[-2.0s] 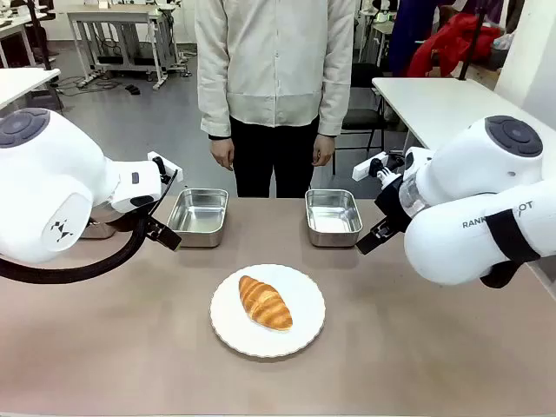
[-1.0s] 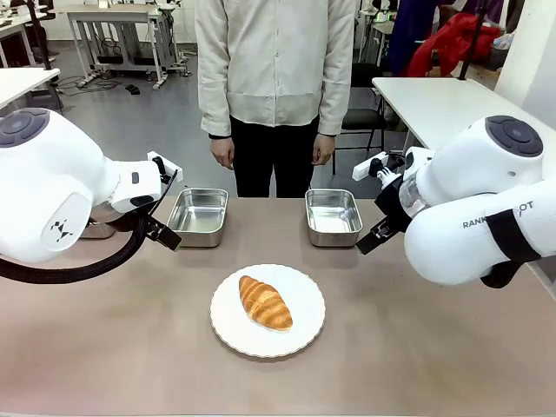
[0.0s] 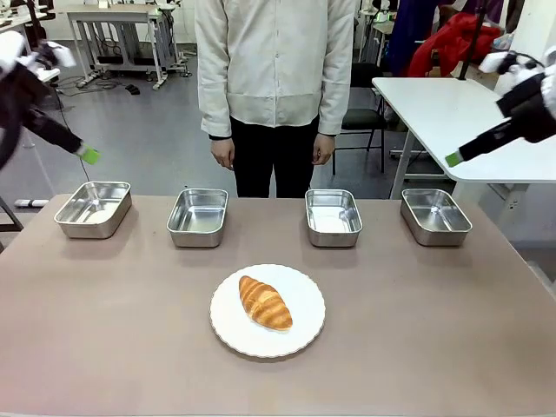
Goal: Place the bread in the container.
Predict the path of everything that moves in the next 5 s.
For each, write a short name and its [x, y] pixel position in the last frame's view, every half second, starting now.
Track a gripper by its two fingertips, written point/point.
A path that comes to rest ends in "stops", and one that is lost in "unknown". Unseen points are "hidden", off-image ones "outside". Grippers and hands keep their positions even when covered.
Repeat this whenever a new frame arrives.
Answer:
robot's left gripper: [95, 162]/[77, 148] [62, 156]/[49, 142] [62, 153]/[48, 140] [1, 111]/outside outside [4, 91]/outside stops
robot's right gripper: [471, 152]/[444, 163] [486, 161]/[464, 171] [492, 156]/[469, 166] [543, 132]/[523, 138] [553, 136]/[536, 140] stops

